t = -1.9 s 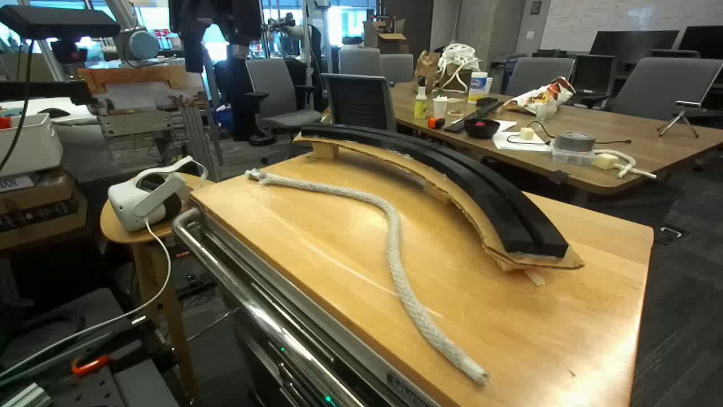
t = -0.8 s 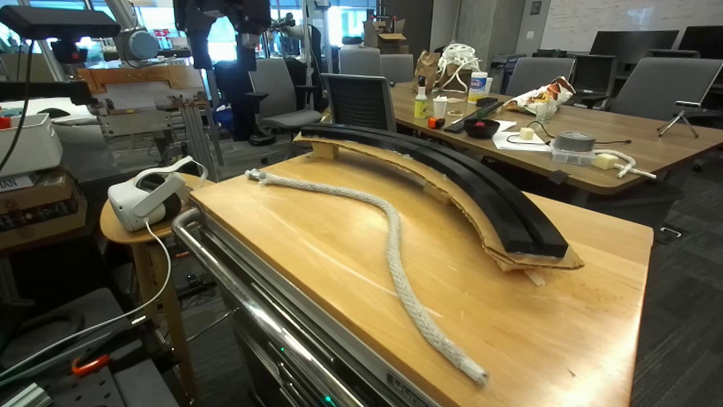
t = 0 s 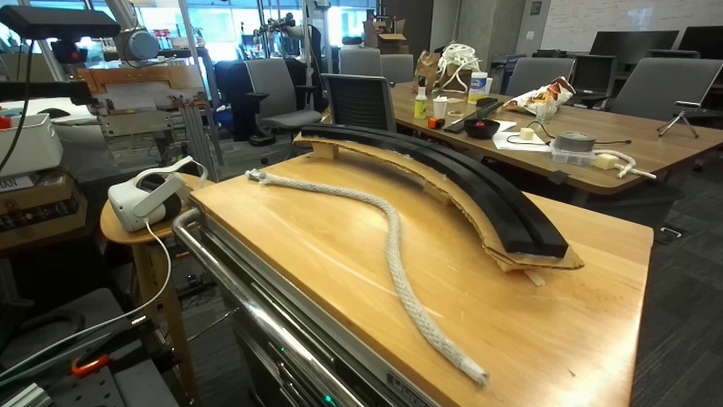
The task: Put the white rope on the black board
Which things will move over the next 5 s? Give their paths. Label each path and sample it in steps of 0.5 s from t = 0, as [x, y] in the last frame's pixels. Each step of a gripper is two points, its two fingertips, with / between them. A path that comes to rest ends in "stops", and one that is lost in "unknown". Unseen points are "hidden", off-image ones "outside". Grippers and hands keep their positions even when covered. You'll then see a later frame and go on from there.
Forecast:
gripper: outside [386, 41]/[332, 61] [385, 62]/[341, 74] [382, 62]/[342, 79] [364, 65]/[333, 84] [364, 68]/[334, 86] [364, 68]/[334, 86] [363, 72]/[333, 90] [338, 126]/[311, 142] [324, 139]/[297, 153] [317, 153]/[285, 163]

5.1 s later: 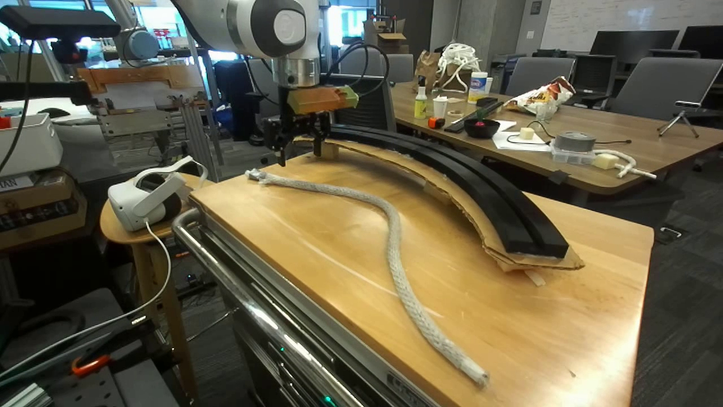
white rope: [393, 237] [393, 237] [393, 237] [393, 237] [392, 237] [391, 236] [393, 219] [393, 207] stops
gripper: [316, 156]/[283, 166] [307, 167]/[274, 176] [300, 171]/[266, 179] [298, 179]/[274, 185] [295, 173]/[291, 174] [315, 128]/[312, 130] [361, 108]/[359, 111] [342, 121]/[341, 123] [350, 108]/[346, 119] [370, 103]/[348, 122] [359, 134]/[328, 149]

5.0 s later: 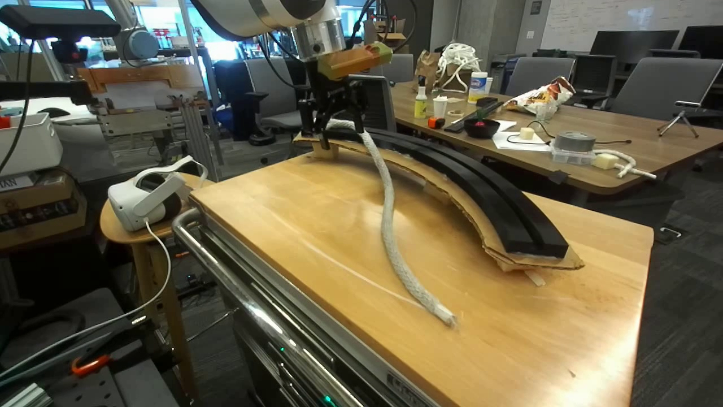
white rope: [389, 203] [389, 203] [389, 203] [389, 203] [389, 203] [389, 203] [389, 203] [388, 203] [387, 203] [387, 203] [400, 192]
gripper: [359, 134]/[328, 149] [340, 174]/[301, 184] [335, 212]/[288, 216] [347, 199]/[299, 201] [385, 199]/[332, 198] [395, 214]/[355, 210] [394, 219]/[385, 218] [397, 220]/[380, 220] [411, 224]/[366, 224] [399, 224]/[378, 225] [395, 216]/[389, 217]

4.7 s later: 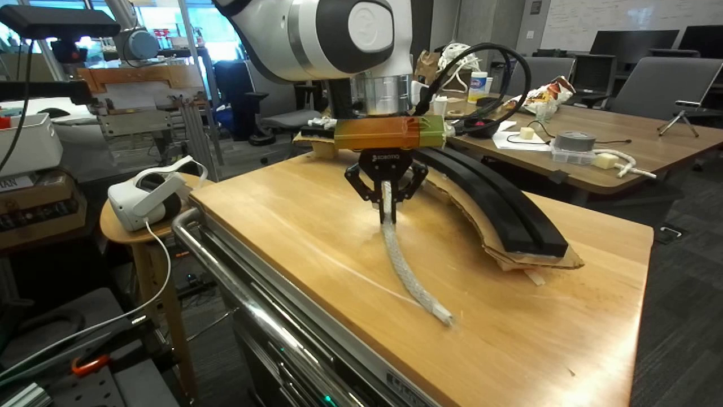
white rope: [387, 203] [407, 186] [426, 168] [441, 158] [445, 147] [445, 147] [446, 155] stops
gripper: [393, 222]/[383, 223] [403, 205]/[397, 206] [427, 161]/[421, 164] [447, 159]/[442, 162] [463, 139]/[457, 142] [462, 145]/[456, 147] [483, 153]/[474, 157] [499, 142]/[459, 160] [450, 158]/[396, 172] [381, 186]/[318, 184] [381, 235]/[318, 224]

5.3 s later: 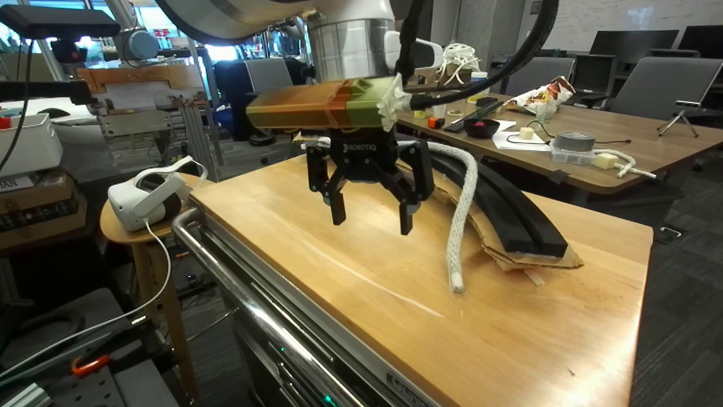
white rope: [446, 159] [446, 159] [446, 159] [446, 159] [447, 161] [446, 161] [435, 155] [415, 145] [421, 146] [432, 147] [433, 147]
gripper: [405, 232]/[342, 224] [452, 267]/[387, 258] [488, 284]/[424, 276] [491, 283]/[447, 278] [486, 284]/[448, 278] [472, 283]/[465, 281] [486, 260]/[478, 261] [490, 183]/[482, 186] [482, 209]/[476, 211] [509, 233]/[501, 235] [537, 220]/[529, 222]

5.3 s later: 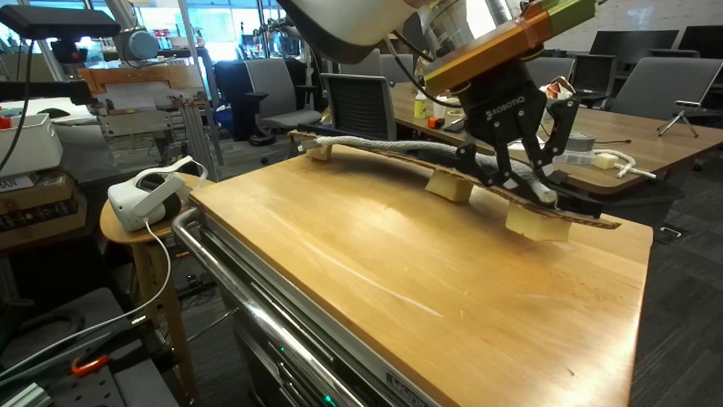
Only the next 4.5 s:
white rope: [433, 147] [432, 145] [436, 146] [445, 147] stops
gripper: [547, 199]/[539, 202] [525, 192]/[518, 194] [541, 209]/[533, 211] [560, 219]/[544, 224] [578, 196]/[521, 214] [516, 124]/[458, 152] [433, 104]/[383, 131] [441, 82]/[400, 116] [377, 76]/[355, 109] [357, 117]/[336, 144]

